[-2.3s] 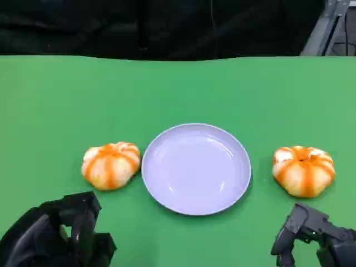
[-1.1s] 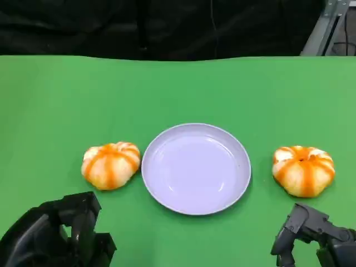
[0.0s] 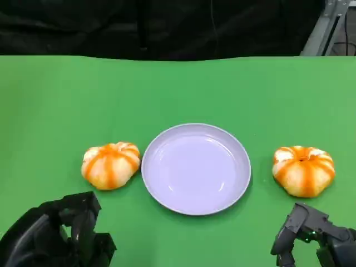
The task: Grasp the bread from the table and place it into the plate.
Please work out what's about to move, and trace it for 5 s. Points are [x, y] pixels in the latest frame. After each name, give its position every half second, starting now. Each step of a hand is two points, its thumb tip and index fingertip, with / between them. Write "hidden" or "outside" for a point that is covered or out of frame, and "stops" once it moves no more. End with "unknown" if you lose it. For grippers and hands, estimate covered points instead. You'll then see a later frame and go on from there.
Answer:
left robot hand: [108, 261]/[82, 263] [108, 261]/[82, 263] [108, 261]/[82, 263] [111, 251]/[94, 239] [116, 234]/[113, 200] [120, 218]/[132, 160] [123, 208]/[140, 143] [124, 197]/[132, 138] [125, 190]/[127, 137] [123, 190]/[121, 143] [119, 193]/[114, 148]

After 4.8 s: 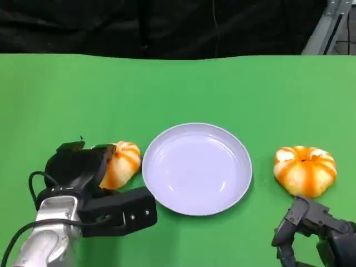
orange-striped bread roll: [111, 166] [111, 166] [110, 166] [110, 165] [110, 165] [109, 165] [109, 164] [109, 163] [110, 158] [121, 135] [154, 120]
left robot hand: [119, 194]/[114, 149] [119, 191]/[115, 147] [122, 188]/[120, 147] [125, 185]/[125, 147] [127, 184]/[127, 147] [127, 187]/[123, 148] [125, 185]/[123, 147] [121, 183]/[125, 148] [119, 176]/[126, 145] [128, 150]/[136, 122] [156, 136]/[167, 107]

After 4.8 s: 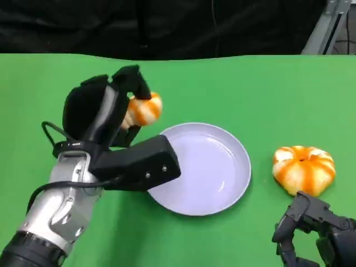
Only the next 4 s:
orange-striped bread roll: [135, 111] [183, 133] [200, 151] [195, 169] [191, 172] stops
left robot hand: [139, 127]/[148, 98] [182, 151]/[196, 120] [200, 169]/[213, 141] [184, 182]/[208, 141] [196, 188]/[211, 136] [193, 200]/[195, 147] [159, 225]/[149, 187] [125, 250]/[103, 227] [105, 265]/[75, 250]

